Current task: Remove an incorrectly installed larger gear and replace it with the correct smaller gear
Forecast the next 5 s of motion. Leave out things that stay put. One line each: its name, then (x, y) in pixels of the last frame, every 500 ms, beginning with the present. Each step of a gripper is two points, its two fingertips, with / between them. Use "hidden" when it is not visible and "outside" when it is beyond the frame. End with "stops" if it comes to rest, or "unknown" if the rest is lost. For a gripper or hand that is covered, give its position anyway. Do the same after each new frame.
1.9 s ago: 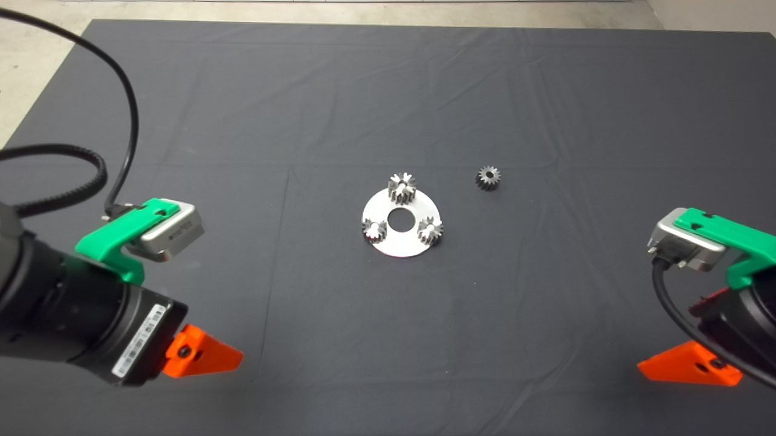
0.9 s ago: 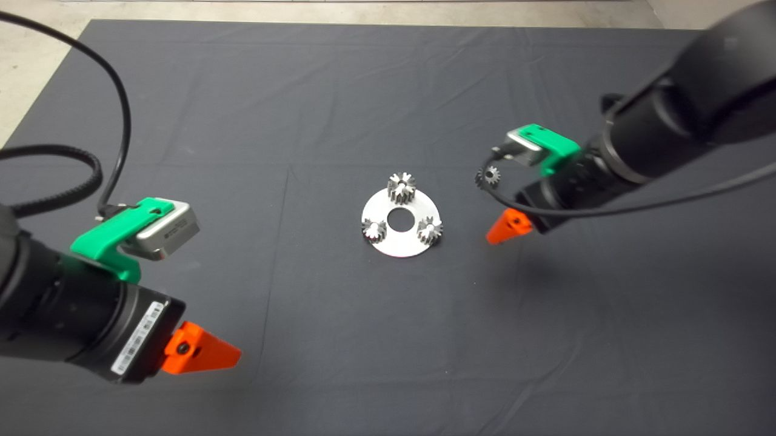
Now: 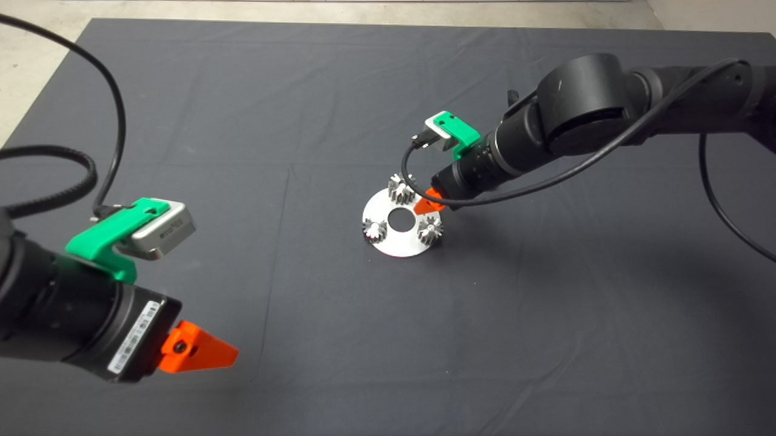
robot's right gripper: (420, 206)/(460, 181) (403, 211)/(441, 182) (404, 191)/(442, 164) (402, 195)/(440, 169) (396, 201)/(433, 175) (388, 198)/(426, 173) (391, 198)/(426, 176) (394, 201)/(426, 181) (386, 197)/(414, 179) (390, 193)/(414, 178) (391, 191)/(412, 178)

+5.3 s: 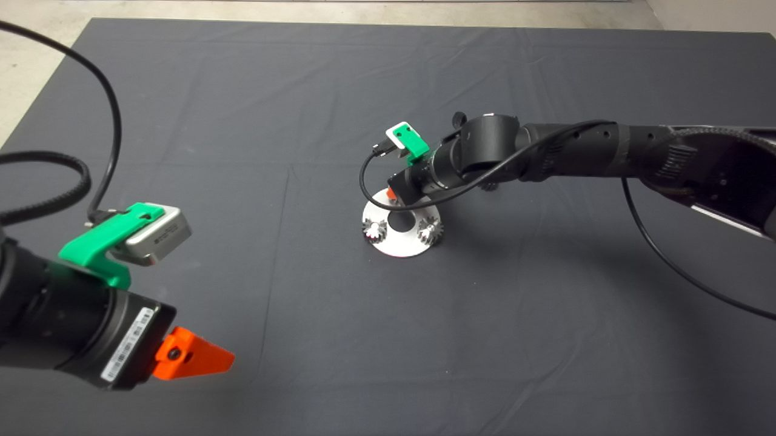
larger metal gear: (401, 188) (401, 188) (401, 188) (401, 185) (409, 179) (438, 178) (476, 196) (492, 221) (497, 233) (499, 236) (500, 240)
robot's right gripper: (392, 191)/(411, 179) (392, 190)/(410, 179) (392, 190)/(410, 179) (391, 187)/(410, 176) (391, 178)/(410, 165) (427, 181)/(446, 168) (477, 194)/(497, 182) (489, 221)/(509, 211) (489, 231)/(509, 221) (489, 232)/(512, 220) (491, 220)/(520, 207)

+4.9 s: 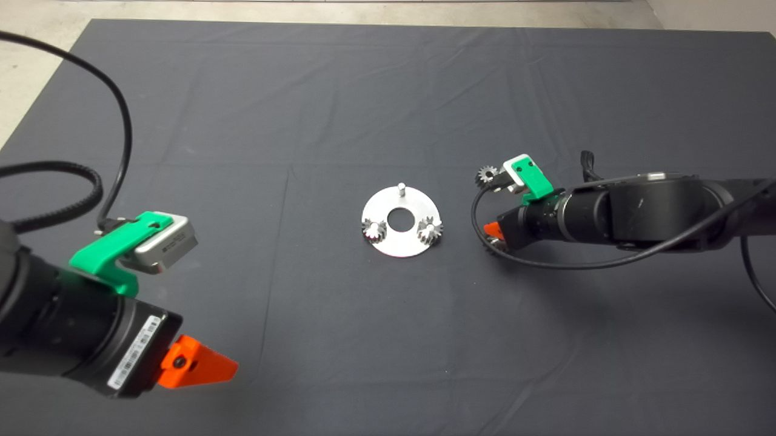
robot's left gripper: (163, 341)/(235, 368) (164, 345)/(235, 372) (172, 350)/(243, 380) stops
robot's right gripper: (490, 225)/(518, 212) (513, 157)/(550, 148) (496, 153)/(537, 144) (484, 162)/(525, 155) (478, 174)/(516, 168) (475, 173)/(510, 168) (476, 173)/(508, 168) (475, 176)/(502, 172) (474, 178)/(497, 174) stops

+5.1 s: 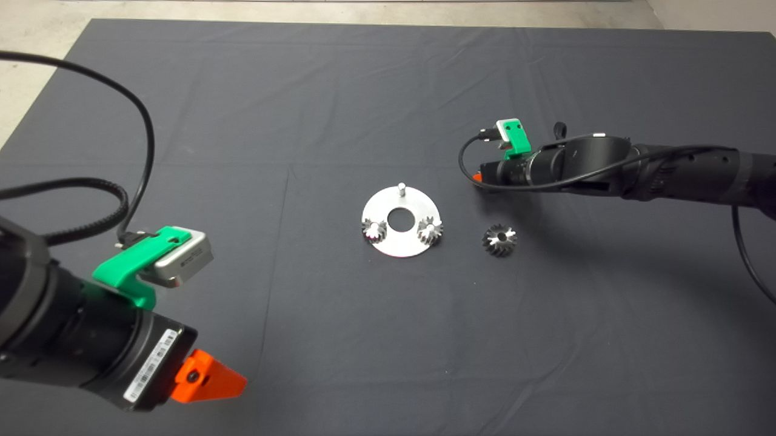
smaller metal gear: (487, 178) (464, 154) (387, 168) hidden hidden hidden hidden hidden hidden hidden hidden
robot's right gripper: (479, 177)/(496, 174) (450, 151)/(468, 147) (384, 164)/(403, 157) (376, 164)/(394, 157) (385, 183)/(402, 175) (389, 184)/(406, 176) (392, 181)/(409, 174) (392, 181)/(409, 174) (396, 186)/(413, 178) stops

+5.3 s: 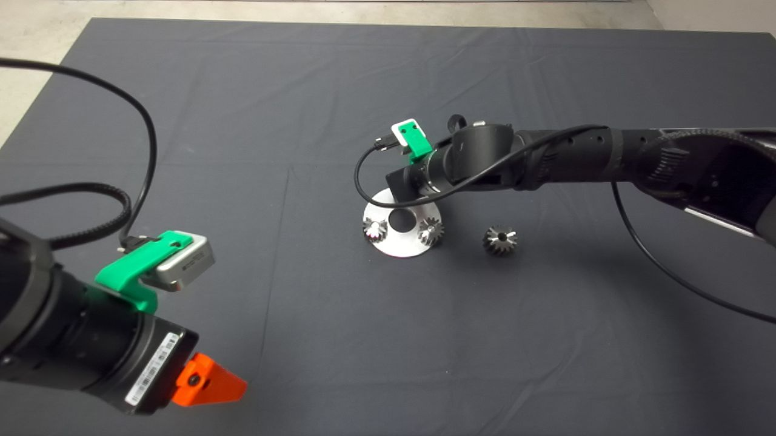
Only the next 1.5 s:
robot's left gripper: (172, 358)/(243, 387) (172, 358)/(243, 387) (165, 355)/(237, 379) (176, 339)/(246, 373)
robot's right gripper: (396, 187)/(413, 180) (395, 186)/(416, 177) (442, 178)/(470, 162) (619, 330)/(657, 300)

